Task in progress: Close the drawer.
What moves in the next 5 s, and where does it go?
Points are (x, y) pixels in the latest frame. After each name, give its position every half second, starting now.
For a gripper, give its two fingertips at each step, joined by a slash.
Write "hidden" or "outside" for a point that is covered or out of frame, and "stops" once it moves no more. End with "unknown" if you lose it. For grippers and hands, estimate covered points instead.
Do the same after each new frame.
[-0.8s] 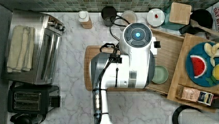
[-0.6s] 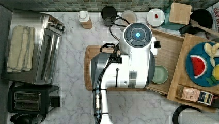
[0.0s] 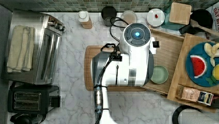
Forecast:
wooden drawer with black handle: (158, 62) (158, 62) (158, 62) (158, 62) (158, 62) (158, 62) (159, 62) (162, 63) (171, 66) (185, 70) (190, 71)
small green bowl: (159, 74) (159, 74) (159, 74) (159, 74) (159, 74) (159, 74) (160, 75) (162, 75) (166, 77) hidden hidden
gripper: (130, 58)/(128, 56) (129, 56)/(126, 54) (121, 50)/(119, 48) (121, 48)/(118, 46) (121, 47)/(119, 45) (126, 49)/(124, 48) (130, 55)/(127, 54) (134, 55)/(131, 55) (143, 58)/(140, 58) (160, 62)/(157, 62) (168, 64)/(165, 64)

